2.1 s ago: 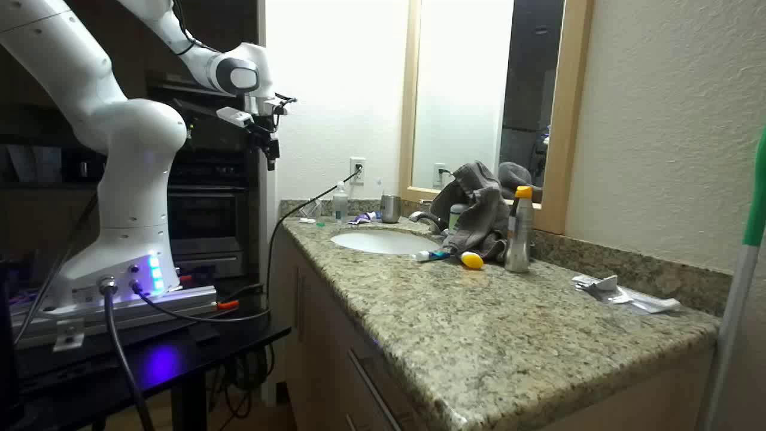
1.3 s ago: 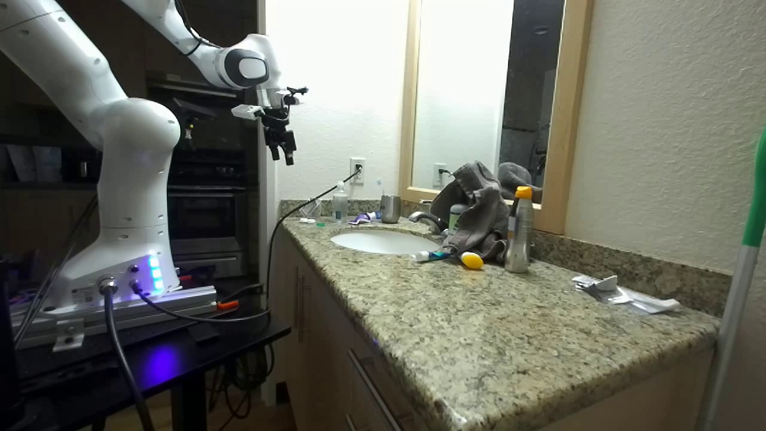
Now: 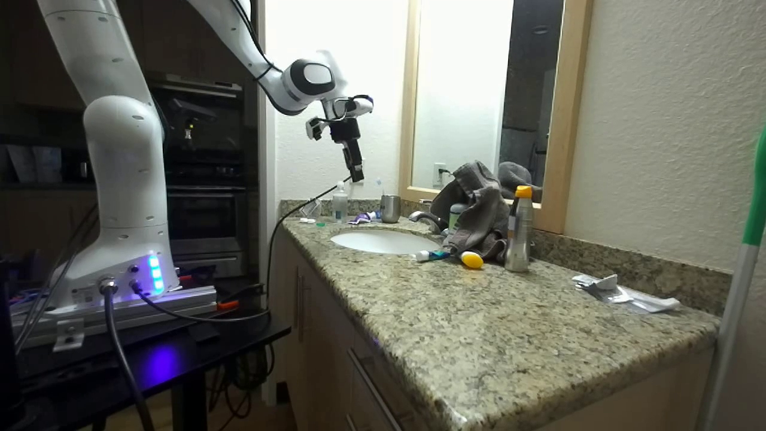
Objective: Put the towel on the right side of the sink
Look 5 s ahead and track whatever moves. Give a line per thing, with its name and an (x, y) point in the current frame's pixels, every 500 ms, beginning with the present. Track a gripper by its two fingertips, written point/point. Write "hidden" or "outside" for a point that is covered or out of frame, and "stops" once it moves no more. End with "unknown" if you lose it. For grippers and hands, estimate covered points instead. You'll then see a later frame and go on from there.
gripper: (361, 180)/(356, 182) (409, 176)/(412, 177) (410, 178)/(410, 178) (446, 161)/(443, 162) (447, 165)/(441, 166) (451, 163)/(445, 166) (454, 178)/(443, 175) (485, 171)/(472, 167) (491, 160)/(472, 159) (495, 153)/(474, 153) (495, 153)/(474, 153)

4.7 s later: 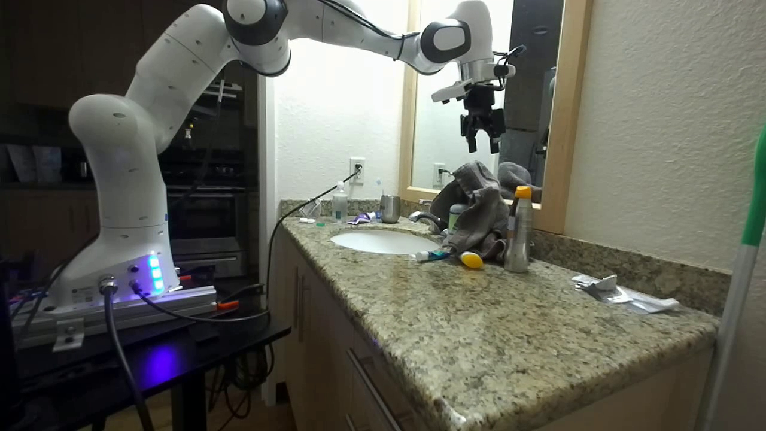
gray towel: (474, 212) (474, 212) (474, 212) (474, 212) (475, 213) (475, 212) (476, 210) (476, 200) (474, 164) (474, 131) (481, 133)
gripper: (495, 153)/(474, 153) (495, 153)/(474, 153) (493, 158)/(469, 160) (470, 171)/(445, 173) (473, 183)/(453, 184) (473, 186)/(466, 186) (472, 181)/(471, 181) (474, 157)/(473, 157) (473, 111)/(472, 111) (477, 64)/(476, 65) (489, 58)/(489, 59)

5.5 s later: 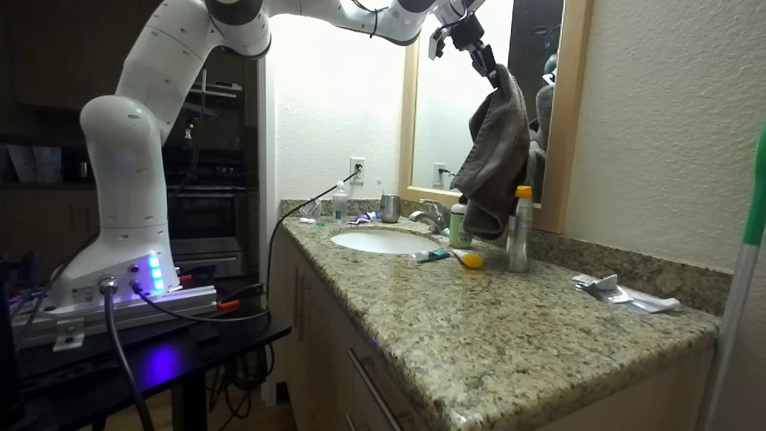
gray towel: (493, 160) (510, 150) (527, 139) (534, 155) (535, 160) (529, 170) (528, 170) (531, 164) (533, 157) (543, 160) (555, 171)
gripper: (499, 86)/(499, 86) (517, 70)/(517, 70) (529, 55)/(529, 55) (547, 29)/(546, 29) (555, 25)/(555, 23) (531, 39)/(531, 38) (528, 54)/(529, 52) (524, 69)/(525, 68) (543, 17)/(544, 15) outside outside

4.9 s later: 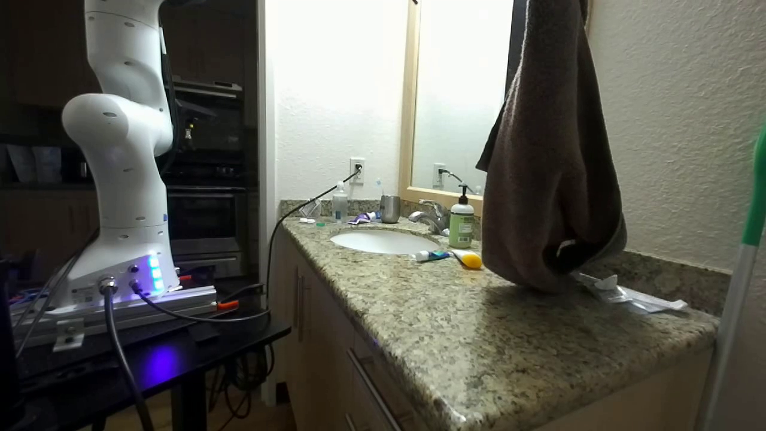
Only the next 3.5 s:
gray towel: (552, 165) (560, 183) (561, 195) (561, 204) (554, 225) (545, 268) (556, 292) (559, 300)
white plastic wrapper: (631, 296) (648, 300) (657, 302) stops
gripper: outside outside outside outside (550, 58)/(551, 56) (546, 189)/(548, 188) (612, 304)/(615, 304) (633, 304)/(667, 295)

